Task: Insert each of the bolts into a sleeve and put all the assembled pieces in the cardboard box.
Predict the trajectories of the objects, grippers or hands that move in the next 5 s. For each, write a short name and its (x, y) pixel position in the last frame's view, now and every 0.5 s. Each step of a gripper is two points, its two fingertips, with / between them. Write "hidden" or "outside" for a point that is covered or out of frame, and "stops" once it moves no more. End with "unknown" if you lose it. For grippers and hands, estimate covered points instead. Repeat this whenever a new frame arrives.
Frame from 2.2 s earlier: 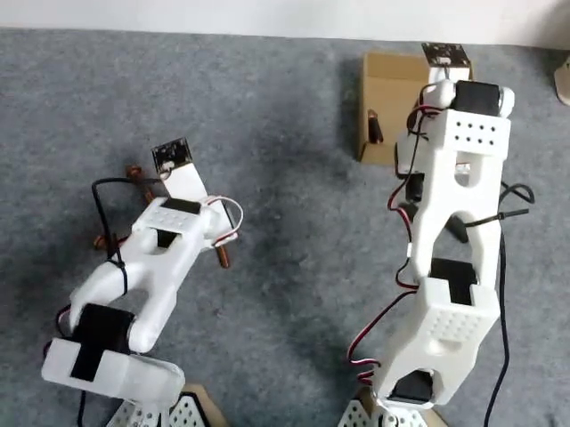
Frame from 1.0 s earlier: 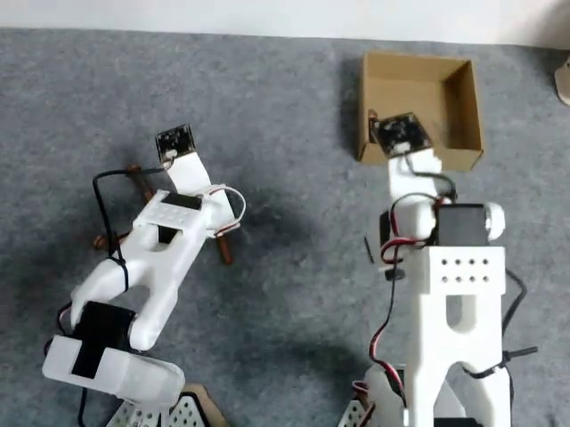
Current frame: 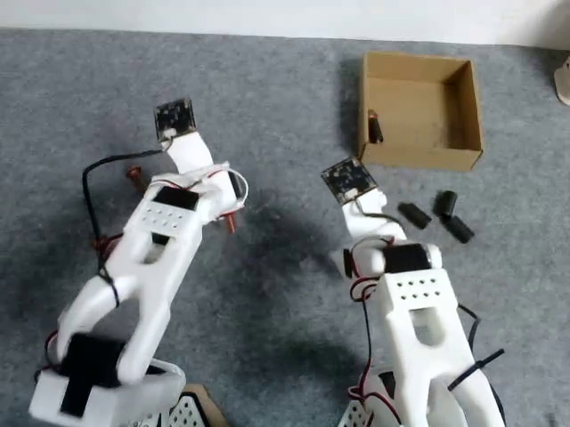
copper bolt: (224, 205) (227, 177) (252, 180) (259, 179) (263, 177) (268, 177) (277, 179) (286, 181) hidden (248, 194) (248, 194)
black sleeve: hidden hidden (297, 246) (294, 238) (297, 231) (293, 229) (294, 226) (295, 224) (297, 225) (305, 221) (308, 222)
left gripper: (214, 193)/(226, 189) (216, 158)/(228, 153) (239, 160)/(252, 156) (246, 160)/(258, 156) (249, 159)/(262, 155) (254, 159)/(267, 155) (264, 161)/(277, 159) (274, 164)/(287, 162) (272, 157)/(279, 161) (244, 174)/(252, 176) (212, 194)/(221, 194)
right gripper: (359, 246)/(379, 236) (316, 248)/(334, 237) (288, 244)/(303, 234) (279, 230)/(295, 219) (280, 219)/(296, 209) (275, 218)/(291, 207) (278, 215)/(293, 203) (280, 213)/(294, 200) (285, 213)/(297, 203) (290, 207)/(307, 198) (293, 209)/(310, 200)

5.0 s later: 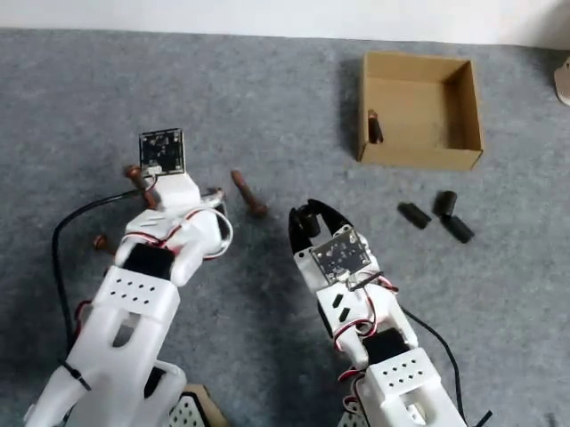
copper bolt: (197, 206) (197, 206) (197, 206) hidden hidden hidden hidden (214, 197) (225, 178) (244, 164) (254, 155)
black sleeve: (308, 222) (308, 225) (308, 227) (308, 227) (308, 227) (308, 227) (308, 227) (308, 229) (302, 232) (301, 225) (304, 221)
left gripper: (212, 194)/(221, 194) (201, 202)/(212, 207) (194, 199)/(208, 216) (198, 191)/(211, 213) (200, 189)/(212, 209) (203, 192)/(212, 207) (204, 188)/(214, 198) (211, 182)/(223, 187) (221, 163)/(235, 165) (236, 149)/(250, 149) (239, 142)/(257, 135)

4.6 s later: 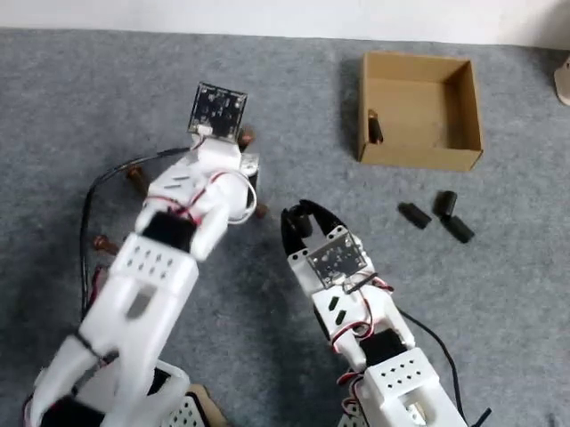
copper bolt: (248, 161) (256, 153) (292, 184) (289, 188) (269, 161) (273, 181) (280, 192) (287, 202) (294, 213) (317, 211) (339, 210)
black sleeve: (301, 222) (305, 221) (302, 223) (302, 224) (300, 224) (297, 226) (298, 227) (300, 227) (302, 228) (319, 222) (336, 217)
left gripper: (240, 147)/(254, 146) (239, 141)/(258, 133) (277, 169)/(296, 164) (274, 172)/(293, 167) (252, 145)/(272, 138) (258, 165)/(277, 159) (266, 178)/(285, 173) (274, 191)/(293, 188) (281, 204)/(301, 202) (268, 207)/(314, 211) (254, 211)/(328, 220)
right gripper: (285, 210)/(301, 200) (289, 208)/(305, 198) (285, 211)/(302, 201) (285, 212)/(302, 201) (283, 212)/(299, 202) (280, 213)/(296, 204) (282, 213)/(299, 204) (285, 213)/(302, 204) (288, 213)/(305, 205) (308, 211)/(326, 203) (329, 209)/(347, 202)

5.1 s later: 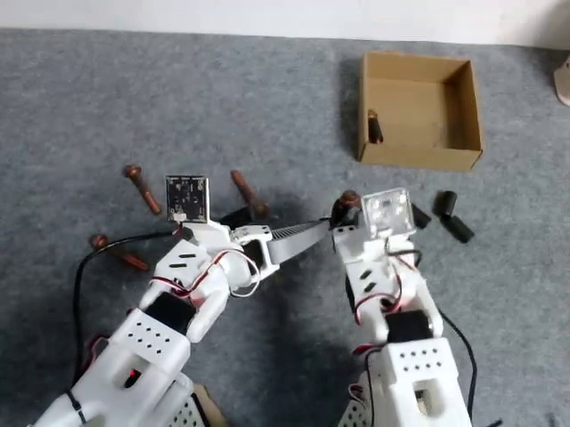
copper bolt: (344, 210) (385, 162) (396, 115) hidden hidden (382, 113) stops
black sleeve: (339, 216) (379, 180) hidden hidden hidden hidden hidden (387, 128) stops
right gripper: (333, 209)/(351, 202) (374, 162)/(394, 157) (387, 117)/(407, 113) (390, 107)/(410, 104) (383, 112)/(405, 109) (376, 116)/(399, 114) (383, 107)/(410, 107) (398, 108)/(427, 106) (427, 138)/(456, 130) (435, 169)/(462, 156) (425, 197)/(448, 177)

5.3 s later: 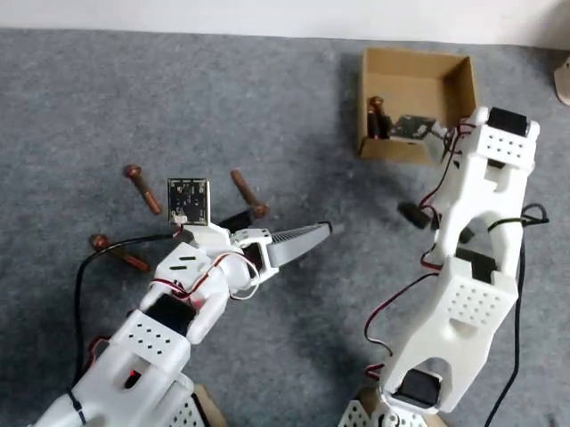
black sleeve: (414, 215) (413, 217) (411, 218) (408, 221) (406, 222) hidden hidden (324, 251) (323, 253) stops
left gripper: (249, 215)/(330, 226) (249, 215)/(330, 226) (249, 215)/(330, 226) (249, 215)/(330, 226) (246, 220)/(329, 229) (232, 209)/(313, 214) (169, 213)/(251, 197) (147, 212)/(234, 191) (134, 199)/(200, 183) (121, 187)/(165, 174) (117, 183)/(152, 170)
right gripper: (419, 213)/(440, 189) (411, 221)/(430, 198) (404, 227)/(420, 206) (403, 228)/(414, 212) (401, 229)/(412, 213) (371, 232)/(387, 218) (349, 246)/(366, 234) (311, 252)/(327, 240) (310, 255)/(327, 242) stops

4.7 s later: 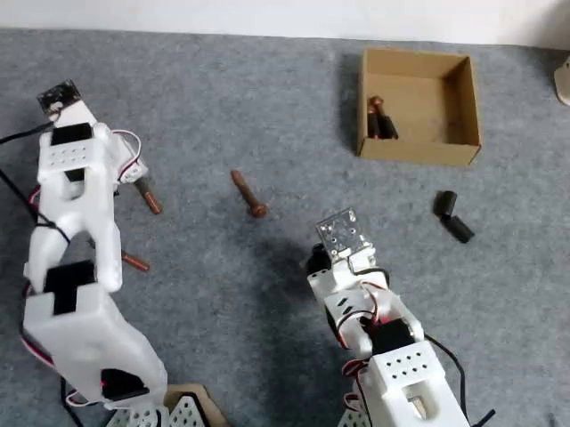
copper bolt: (142, 189) (142, 189) (144, 191) (149, 200) (154, 210) (158, 218) (158, 219) (175, 210) (171, 180) (175, 175) (181, 177)
black sleeve: (322, 257) (322, 256) (322, 255) (322, 255) (322, 255) (322, 255) (322, 255) (322, 255) (314, 262) (309, 263) (305, 262)
left gripper: (116, 182)/(151, 171) (118, 183)/(152, 170) (123, 186)/(155, 172) (128, 194)/(161, 182) (132, 202)/(167, 193) (137, 210)/(173, 203) (138, 217)/(180, 212) (167, 206)/(179, 205) (164, 179)/(176, 176) (168, 174)/(180, 170) (173, 176)/(186, 172)
right gripper: (309, 259)/(327, 246) (309, 258)/(327, 244) (309, 257)/(327, 244) (309, 257)/(327, 244) (309, 257)/(327, 244) (309, 257)/(327, 244) (309, 257)/(327, 244) (309, 257)/(327, 244) (302, 263)/(319, 250) (297, 263)/(314, 251) (293, 261)/(310, 249)

